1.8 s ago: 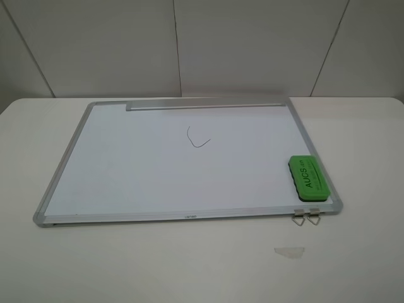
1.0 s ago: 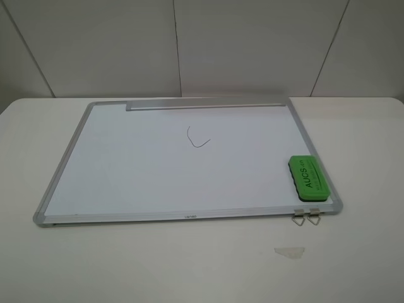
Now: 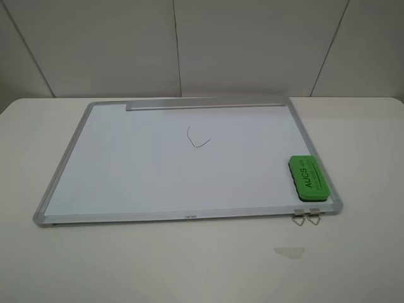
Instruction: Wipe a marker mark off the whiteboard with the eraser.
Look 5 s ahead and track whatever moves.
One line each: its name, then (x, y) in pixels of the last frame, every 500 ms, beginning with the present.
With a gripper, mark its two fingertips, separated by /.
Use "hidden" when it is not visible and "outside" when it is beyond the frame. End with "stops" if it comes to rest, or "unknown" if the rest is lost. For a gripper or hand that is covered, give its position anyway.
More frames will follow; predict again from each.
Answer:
green whiteboard eraser: (309, 179) (309, 179) (309, 179) (309, 179) (309, 179) (309, 179) (309, 178) (291, 173) (241, 160) (196, 148) (199, 146)
black robot gripper: outside outside (348, 159)/(403, 161) (311, 155)/(358, 158) (296, 169)/(337, 167) (288, 180)/(323, 173) (291, 182)/(322, 175) (274, 176)/(302, 169) (226, 165)/(250, 155) (184, 156)/(203, 143) (188, 155)/(206, 141)

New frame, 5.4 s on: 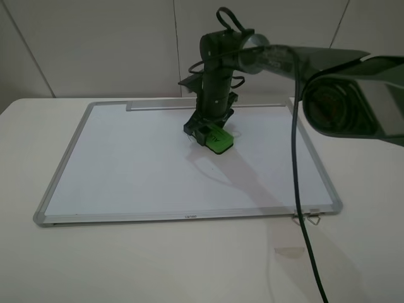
green whiteboard eraser: (213, 136) (216, 133) (201, 134) (198, 129) (183, 128) (161, 132) (162, 131) (190, 118) (199, 123) (200, 127) (201, 130)
black robot gripper: (201, 145)/(220, 132) (205, 140)/(223, 128) (189, 142)/(207, 130) (187, 136)/(205, 125) (172, 136)/(190, 124) (150, 141)/(169, 128) (151, 141)/(169, 127) (179, 126)/(197, 115) (188, 132)/(206, 120) (188, 135)/(207, 123) (189, 138)/(208, 126)

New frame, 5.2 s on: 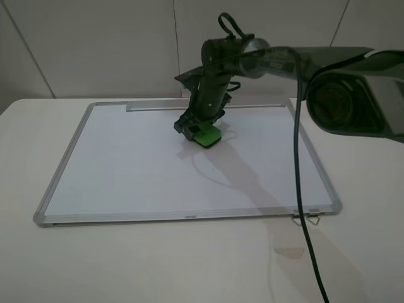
green whiteboard eraser: (201, 131) (176, 147) (219, 129) (221, 126) (209, 128) (197, 130) (212, 124) (166, 144) (160, 140) (198, 119) (160, 131)
black robot gripper: (189, 140)/(208, 128) (164, 157)/(184, 143) (207, 137)/(225, 125) (210, 133)/(228, 122) (197, 136)/(216, 124) (185, 139)/(204, 126) (201, 132)/(219, 120) (155, 155)/(174, 141) (149, 150)/(169, 136) (187, 126)/(204, 115) (149, 140)/(167, 127)

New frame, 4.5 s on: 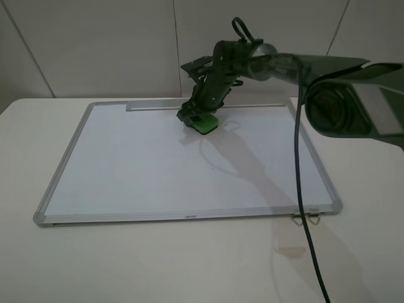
green whiteboard eraser: (199, 119) (161, 131) (174, 131) (200, 128) (227, 122) (273, 110) (316, 140) (318, 157) (312, 172) (311, 176) (311, 176)
black robot gripper: (188, 126)/(206, 115) (150, 140)/(169, 127) (163, 140)/(182, 127) (189, 136)/(207, 124) (215, 129)/(234, 119) (257, 118)/(282, 108) (297, 143)/(328, 136) (300, 155)/(334, 153) (295, 166)/(334, 167) (314, 179)/(359, 177) (342, 193)/(393, 186)

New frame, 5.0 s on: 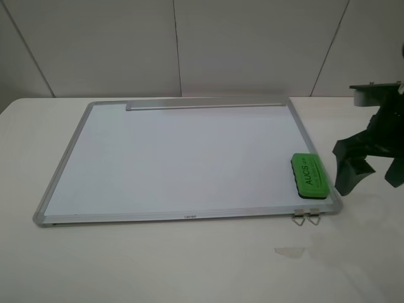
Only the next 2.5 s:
black robot gripper: (342, 193)/(393, 186) (382, 221)/(403, 217) outside outside outside outside

